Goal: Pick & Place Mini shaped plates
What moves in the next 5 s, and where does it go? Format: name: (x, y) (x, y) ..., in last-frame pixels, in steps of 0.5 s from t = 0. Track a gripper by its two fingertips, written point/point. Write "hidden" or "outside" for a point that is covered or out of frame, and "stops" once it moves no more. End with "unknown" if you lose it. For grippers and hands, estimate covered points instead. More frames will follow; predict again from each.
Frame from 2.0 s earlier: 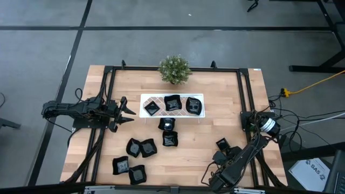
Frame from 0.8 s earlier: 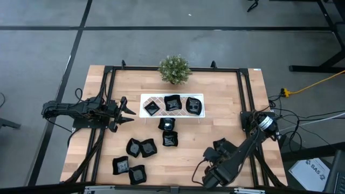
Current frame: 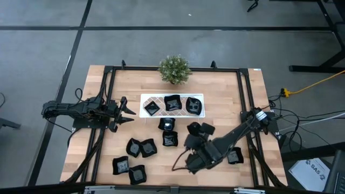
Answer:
black wavy mini bowl: (195, 130) (184, 114) (189, 103) (192, 103) (193, 104) stops
robot's right gripper: (195, 138)/(195, 138) (185, 123)/(185, 122) (190, 109)/(190, 109) (199, 106)/(199, 106) (193, 109)/(193, 109) (192, 110)/(193, 109) (192, 111)/(195, 108) (192, 112)/(195, 108) (193, 116)/(195, 111) (189, 131)/(190, 127) (181, 146)/(182, 142)

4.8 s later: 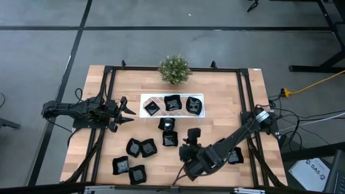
black wavy mini bowl: (170, 138) (170, 138) (170, 138) (170, 138) (170, 138) (170, 138) (169, 138) (166, 136) (163, 125) (165, 116) (169, 108)
robot's right gripper: (183, 143)/(183, 139) (177, 150)/(177, 146) (173, 151)/(172, 147) (168, 149)/(167, 145) (167, 148)/(167, 144) (167, 146)/(167, 146) (167, 145)/(167, 145) (165, 145)/(165, 145) (160, 135)/(160, 135) (167, 119)/(167, 118) (170, 111)/(170, 111)

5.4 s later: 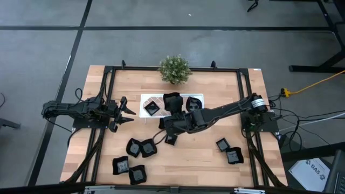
robot's right gripper: (170, 109)/(170, 109) (171, 110)/(171, 107) (172, 122)/(172, 117) (179, 137)/(179, 132) (182, 140)/(181, 136) (198, 148)/(200, 143) (219, 153)/(223, 149) (223, 161)/(228, 158) (223, 157)/(227, 155) (223, 157)/(224, 157) (225, 155)/(225, 155)

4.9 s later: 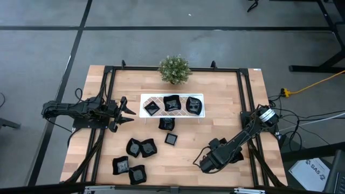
black wavy mini bowl: (234, 155) (232, 151) (221, 142) (201, 139) (187, 138) (176, 134) (168, 124) (167, 112) (171, 102) stops
robot's right gripper: (225, 156)/(225, 156) (222, 154)/(223, 154) (211, 148)/(211, 148) (193, 146)/(193, 146) (183, 145)/(183, 144) (175, 141)/(175, 140) (167, 133)/(167, 133) (169, 117)/(169, 117) (172, 107)/(172, 106) (172, 108)/(172, 107) (174, 110)/(173, 106)

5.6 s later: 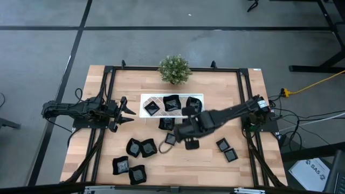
robot's right gripper: (184, 129)/(183, 125) (190, 145)/(190, 141) (200, 151)/(201, 147) (212, 150)/(214, 147) (214, 151)/(216, 149) (216, 148)/(219, 145) (216, 148)/(219, 146) (217, 147)/(218, 146) (212, 146)/(212, 146) (196, 146)/(196, 146) (187, 144)/(187, 144)

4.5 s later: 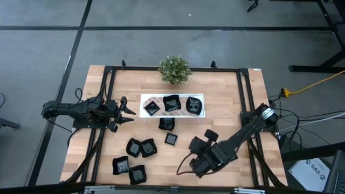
black square mini plate: hidden hidden (175, 144) (164, 138) (153, 124) (150, 108) (151, 108) (151, 105) (152, 107) stops
robot's right gripper: (196, 146)/(196, 146) (187, 144)/(187, 144) (175, 149)/(175, 148) (166, 143)/(166, 143) (156, 127)/(155, 127) (153, 111)/(153, 111) (153, 112)/(153, 112) (154, 107)/(154, 107) (154, 109)/(154, 108) (154, 110)/(154, 107) (156, 123)/(155, 120)

